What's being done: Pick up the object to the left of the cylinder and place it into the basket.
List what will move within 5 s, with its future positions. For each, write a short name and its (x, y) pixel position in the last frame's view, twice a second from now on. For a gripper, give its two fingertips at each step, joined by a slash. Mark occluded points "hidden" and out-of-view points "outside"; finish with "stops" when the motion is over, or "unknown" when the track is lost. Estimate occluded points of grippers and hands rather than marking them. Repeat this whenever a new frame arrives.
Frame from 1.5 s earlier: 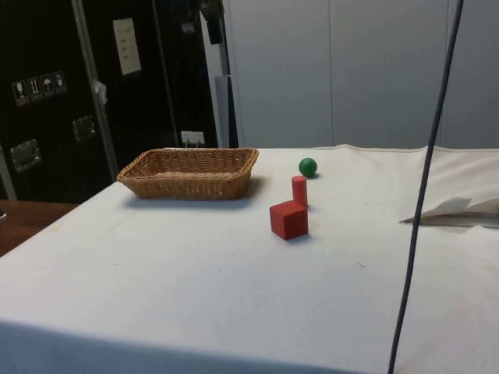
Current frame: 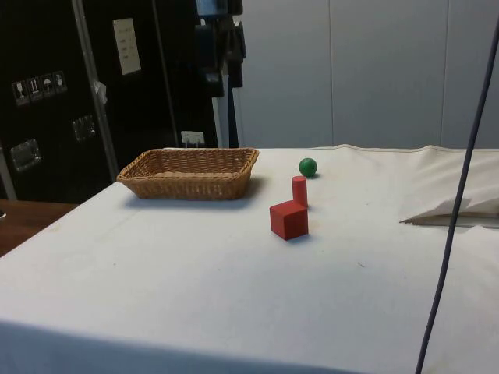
red cube: (289, 220) (289, 220) (289, 220) (289, 220) (289, 220) (289, 220) (289, 220) (289, 220) (291, 219) (294, 218) (281, 203)
black robot gripper: (216, 95)/(236, 86) (237, 116)/(254, 105) (257, 140)/(271, 127) (270, 164)/(286, 148) (276, 184)/(294, 165) (276, 198)/(297, 179) (275, 209)/(300, 189) (275, 220)/(303, 199) (275, 225)/(302, 204) (277, 226)/(299, 207) (264, 211)/(286, 193)

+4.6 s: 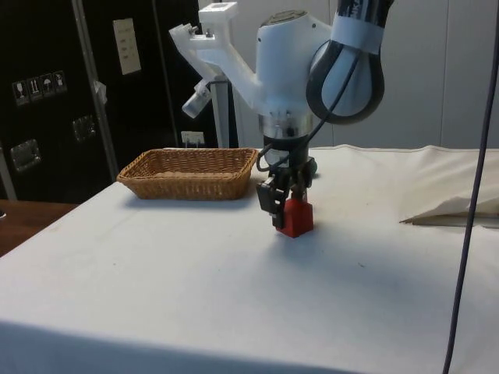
red cube: (295, 217) (277, 200) (260, 182) (244, 166) (233, 158) (223, 150) (212, 146) (207, 150) (206, 158) (205, 164) (206, 166)
black robot gripper: (278, 226)/(299, 207) (260, 208)/(282, 190) (243, 189)/(266, 172) (227, 173)/(251, 157) (217, 165)/(241, 149) (207, 157)/(230, 141) (197, 153)/(219, 138) (193, 156)/(214, 143) (192, 163)/(213, 151) (189, 168)/(215, 154) (185, 164)/(219, 149)

